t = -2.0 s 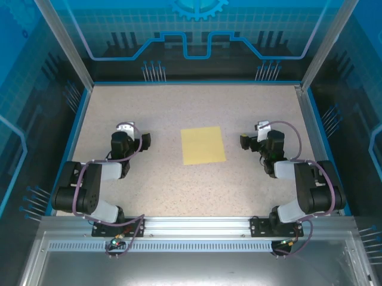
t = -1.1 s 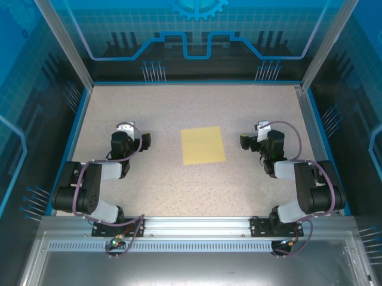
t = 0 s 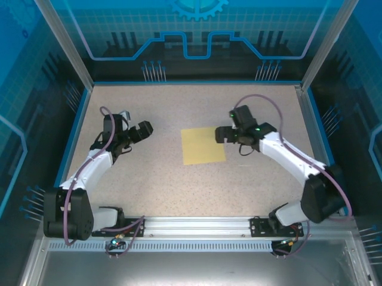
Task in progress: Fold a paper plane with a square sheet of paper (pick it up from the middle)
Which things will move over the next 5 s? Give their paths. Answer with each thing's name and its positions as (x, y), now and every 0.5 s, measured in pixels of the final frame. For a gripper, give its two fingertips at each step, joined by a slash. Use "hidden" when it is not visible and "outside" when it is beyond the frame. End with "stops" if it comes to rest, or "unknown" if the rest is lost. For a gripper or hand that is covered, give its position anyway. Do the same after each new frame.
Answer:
yellow square sheet of paper: (203, 145) (203, 145) (203, 145) (205, 160) stops
robot's left gripper: (133, 135)/(149, 127) (143, 140)/(159, 133) (146, 140)/(162, 134) (149, 142)/(165, 136) (150, 145)/(165, 138) stops
robot's right gripper: (220, 135)/(241, 135) (192, 144)/(212, 140) (191, 153)/(210, 149) (193, 171)/(213, 166) (195, 165)/(216, 163) (194, 164)/(214, 163) (195, 165)/(215, 164) (196, 164)/(214, 164) (197, 161)/(217, 160) (196, 160)/(215, 159) (197, 159)/(213, 159)

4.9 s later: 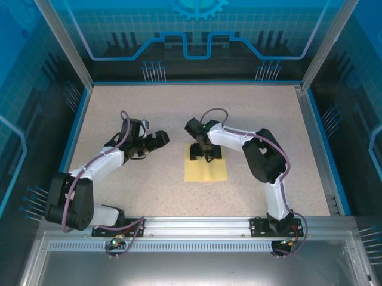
yellow square sheet of paper: (205, 162) (201, 161) (194, 161) (191, 162) (191, 162) (191, 162) stops
robot's left gripper: (151, 147)/(167, 140) (151, 150)/(166, 142) (162, 150)/(171, 146) (183, 160)/(185, 159) (186, 160)/(187, 159) (187, 159)/(187, 159) (187, 160)/(188, 159) (187, 159)/(188, 159) (182, 149)/(184, 148) (172, 152)/(176, 150) (174, 153)/(177, 151)
robot's right gripper: (197, 159)/(214, 159) (194, 158)/(202, 158) (188, 150)/(191, 151) (192, 159)/(196, 160) (192, 159)/(195, 160) (193, 157)/(202, 160) (193, 162)/(203, 163) (195, 164)/(203, 164) stops

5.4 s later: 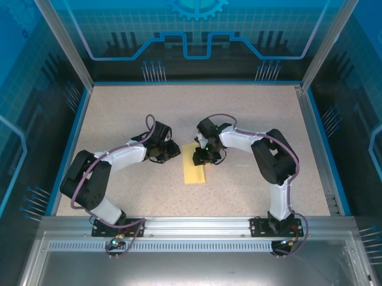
robot's left gripper: (174, 155)/(178, 153) (175, 156)/(178, 154) (176, 157)/(179, 155) (180, 159)/(183, 157) (185, 160)/(186, 159) stops
robot's right gripper: (197, 165)/(203, 165) (197, 166)/(203, 165) (197, 166)/(204, 165) (197, 166)/(204, 165) (197, 166)/(204, 165) (197, 166)/(204, 165) (196, 166)/(203, 165) (202, 150)/(208, 150) (193, 160)/(193, 160) (195, 160)/(195, 160) (198, 163)/(198, 163)

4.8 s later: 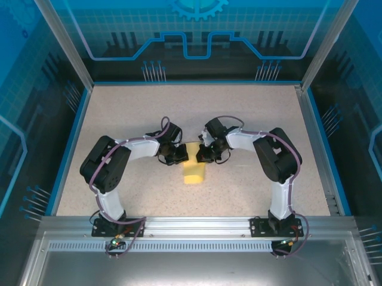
robot's right gripper: (198, 163)/(198, 163) (200, 161)/(200, 161) (203, 162)/(204, 162) (200, 156)/(200, 156) (201, 155)/(201, 155) (199, 151)/(199, 151) (198, 147)/(198, 147) (199, 145)/(199, 145) (200, 141)/(201, 142) (205, 146)/(206, 146) (210, 142)/(211, 142)

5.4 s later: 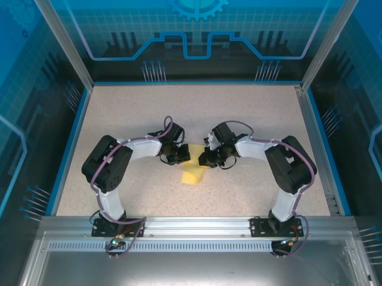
yellow square sheet of paper: (194, 164) (194, 164) (194, 164) (195, 164) (195, 164) (195, 165) (195, 165) (204, 160) (209, 160) (212, 163) (211, 163)
robot's left gripper: (187, 161)/(188, 161) (187, 161)/(188, 161) (187, 161)/(188, 161) (187, 161)/(188, 161) (187, 161)/(188, 161) (188, 161)/(189, 161) (187, 156)/(191, 155) (197, 168)/(201, 167) (205, 176)/(208, 176) (205, 175)/(208, 174) (207, 175)/(208, 175)
robot's right gripper: (199, 166)/(199, 166) (198, 171)/(199, 172) (199, 178)/(199, 178) (200, 181)/(201, 181) (202, 182)/(203, 182) (201, 173)/(202, 173) (198, 156)/(198, 156) (207, 150)/(207, 150) (222, 155)/(222, 155) (222, 158)/(222, 159) (216, 166)/(216, 166)

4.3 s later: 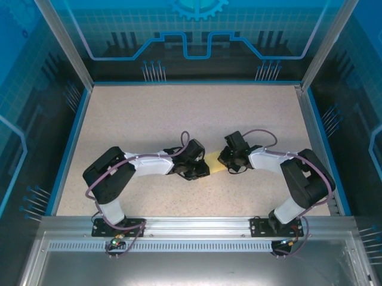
yellow square sheet of paper: (212, 163) (211, 163) (212, 162) (212, 162) (212, 162) (213, 161) (220, 160) (218, 159) (208, 159) (198, 159) (198, 159)
robot's left gripper: (204, 176)/(208, 175) (207, 175)/(208, 175) (208, 175)/(208, 175) (208, 173)/(209, 173) (209, 173)/(209, 173) (208, 173)/(209, 173) (208, 173)/(208, 172) (202, 174)/(202, 173) (194, 168)/(194, 168) stops
robot's right gripper: (222, 161)/(222, 161) (219, 164)/(219, 164) (213, 169)/(213, 169) (213, 169)/(213, 169) (214, 168)/(214, 168) (217, 167)/(217, 167) (224, 165)/(224, 165) (224, 165)/(224, 165) (215, 163)/(215, 163) (202, 163)/(202, 163) (202, 163)/(202, 163)

